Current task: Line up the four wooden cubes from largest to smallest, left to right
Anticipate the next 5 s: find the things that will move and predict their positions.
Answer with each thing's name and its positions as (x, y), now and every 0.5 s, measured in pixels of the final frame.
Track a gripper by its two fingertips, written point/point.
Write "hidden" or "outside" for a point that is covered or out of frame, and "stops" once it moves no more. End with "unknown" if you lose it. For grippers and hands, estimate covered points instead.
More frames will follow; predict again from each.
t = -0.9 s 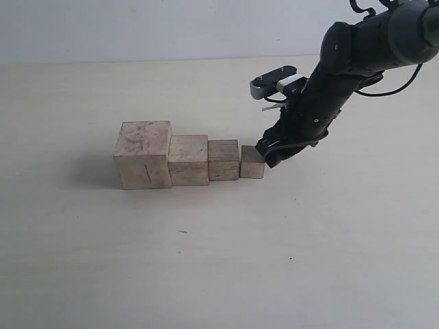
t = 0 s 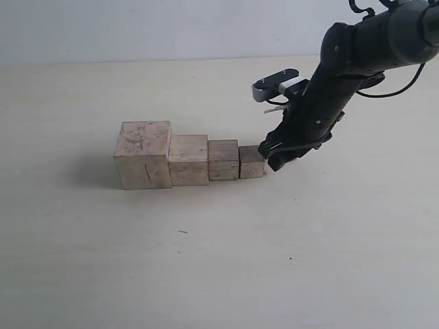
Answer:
robot's right gripper: (272, 166)/(296, 154) (263, 166)/(287, 155) (270, 166)/(293, 153) (282, 143)/(290, 141) (297, 110)/(297, 109) (363, 33)/(363, 33) outside outside outside outside outside

